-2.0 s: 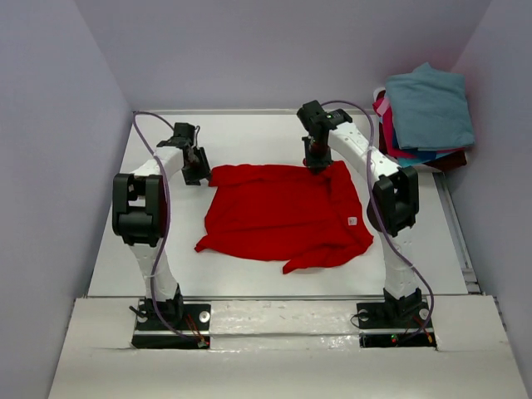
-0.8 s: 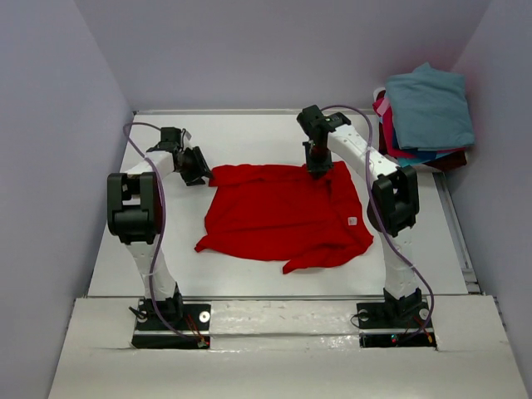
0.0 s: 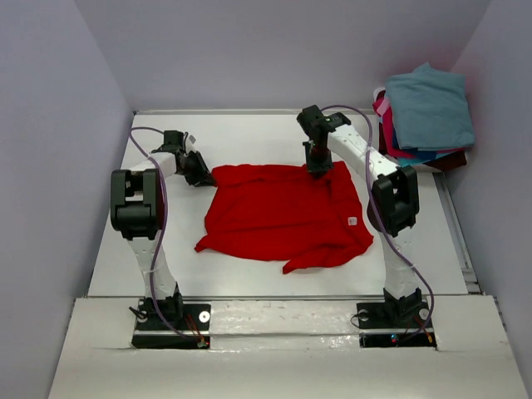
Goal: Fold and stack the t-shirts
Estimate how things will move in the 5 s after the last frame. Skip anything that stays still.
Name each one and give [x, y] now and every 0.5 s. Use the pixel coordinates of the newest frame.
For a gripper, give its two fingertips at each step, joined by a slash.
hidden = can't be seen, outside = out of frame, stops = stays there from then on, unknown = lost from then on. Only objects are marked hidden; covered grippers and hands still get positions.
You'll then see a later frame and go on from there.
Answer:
red t-shirt: [285, 214] [285, 214] [284, 212] [284, 209] [283, 206] stops
robot's left gripper: [213, 183]/[216, 181] [213, 179]/[213, 179] [214, 151]/[214, 151] [214, 145]/[214, 145] [212, 151]/[212, 151] [206, 145]/[206, 145] [196, 152]/[210, 144] [197, 151]/[218, 141] [221, 183]/[244, 175] [223, 191]/[245, 182] [222, 192]/[244, 183]
robot's right gripper: [317, 178]/[317, 178] [318, 177]/[318, 177] [325, 160]/[325, 160] [338, 136]/[338, 136] [346, 138]/[346, 138] [346, 122]/[346, 122] [339, 118]/[346, 120] [328, 128]/[352, 134] [321, 172]/[333, 175] [324, 183]/[335, 186] [327, 187]/[338, 189]

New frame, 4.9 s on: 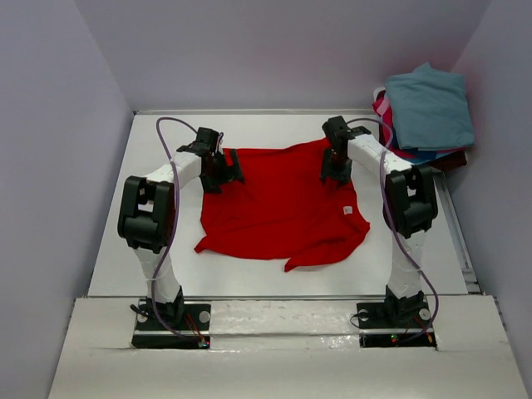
red t-shirt: [281, 203] [281, 203] [281, 203] [283, 201] [284, 201] [284, 200] [284, 200] [285, 201] [283, 208] [279, 220] [278, 225]
robot's left gripper: [223, 191]/[244, 183] [222, 192]/[244, 184] [223, 196]/[243, 188] [217, 200]/[237, 192] [208, 202]/[228, 193] [208, 199]/[228, 189] [225, 188]/[243, 180] [229, 193]/[240, 189] [221, 206]/[228, 202] [212, 221]/[218, 217] [206, 222]/[215, 217]
robot's right gripper: [326, 184]/[338, 186] [331, 187]/[334, 187] [342, 184]/[342, 184] [368, 168]/[368, 168] [365, 168]/[378, 171] [355, 167]/[378, 173] [329, 184]/[343, 187] [334, 200]/[339, 201] [336, 208]/[340, 208] [330, 230]/[334, 230] [325, 224]/[338, 226]

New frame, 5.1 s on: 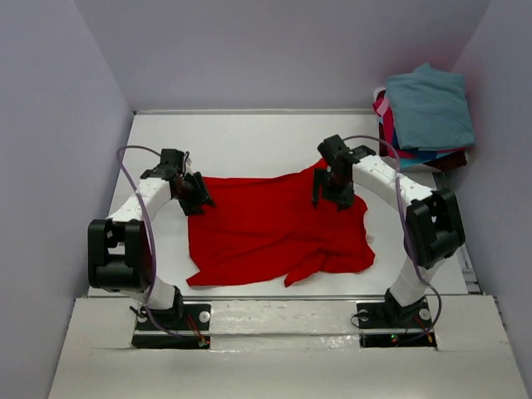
robot's left gripper: [204, 212]/[215, 206] [206, 199]/[218, 192] stops
robot's right gripper: [316, 207]/[338, 210] [305, 177]/[327, 180] [339, 154]/[355, 160] [338, 165]/[344, 167] [338, 168]/[343, 170] [335, 163]/[341, 165] [333, 165]/[339, 167] [336, 166]/[336, 166] [347, 165]/[347, 165] [356, 159]/[356, 159] [354, 146]/[354, 146]

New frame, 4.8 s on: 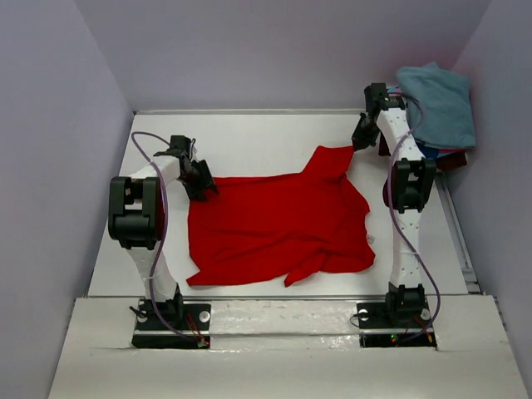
robot's left gripper: [206, 199]/[218, 192] [206, 199]/[218, 192] [206, 199]/[218, 192] [207, 199]/[218, 192] [208, 196]/[219, 189] [208, 196]/[219, 189] [206, 194]/[217, 187] [205, 193]/[216, 187] [205, 185]/[215, 178] [203, 181]/[214, 174] [202, 179]/[208, 175]
robot's right gripper: [358, 150]/[358, 150] [342, 150]/[343, 150] [339, 149]/[353, 156] [356, 151]/[364, 155] [352, 187]/[354, 188] [352, 195]/[353, 195] [360, 205]/[360, 205] [364, 218]/[364, 218] [364, 210]/[364, 210] [363, 220]/[363, 220] [360, 222]/[360, 222]

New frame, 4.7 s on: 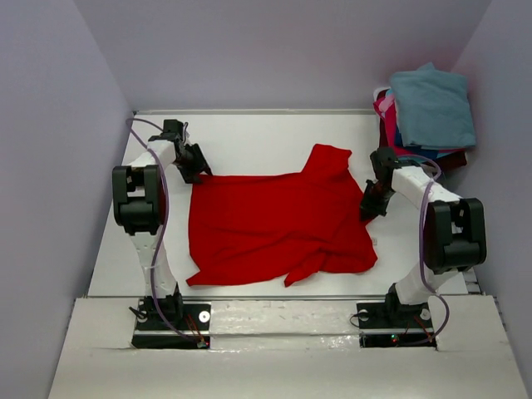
robot's left gripper: [202, 182]/[212, 175] [202, 175]/[204, 174] [199, 168]/[199, 168] [193, 169]/[197, 167] [189, 178]/[198, 174] [187, 177]/[200, 170] [191, 177]/[198, 173] [192, 178]/[199, 174] [194, 181]/[198, 178] [195, 174]/[196, 174] [194, 161]/[196, 160]
robot's right gripper: [362, 220]/[362, 220] [359, 222]/[359, 222] [358, 224]/[358, 224] [358, 227]/[358, 227] stops

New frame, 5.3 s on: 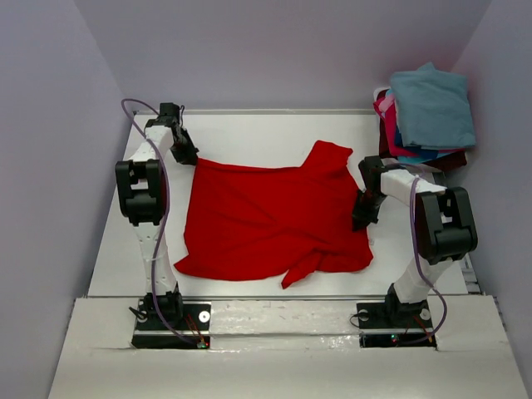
robot's left gripper: [195, 164]/[197, 163] [196, 165]/[197, 165] [196, 165]/[197, 165] [196, 163]/[197, 163] [198, 155]/[199, 154] [198, 155]/[207, 149] [198, 154]/[210, 146] [197, 146]/[210, 139] [208, 164]/[214, 161] [214, 164]/[218, 162] [215, 156]/[220, 154]
robot's right gripper: [354, 229]/[354, 229] [343, 166]/[345, 167] [334, 155]/[337, 157] [331, 156]/[334, 157] [332, 148]/[337, 151] [338, 133]/[349, 139] [337, 135]/[346, 140] [342, 136]/[344, 137] [342, 141]/[343, 142] stops

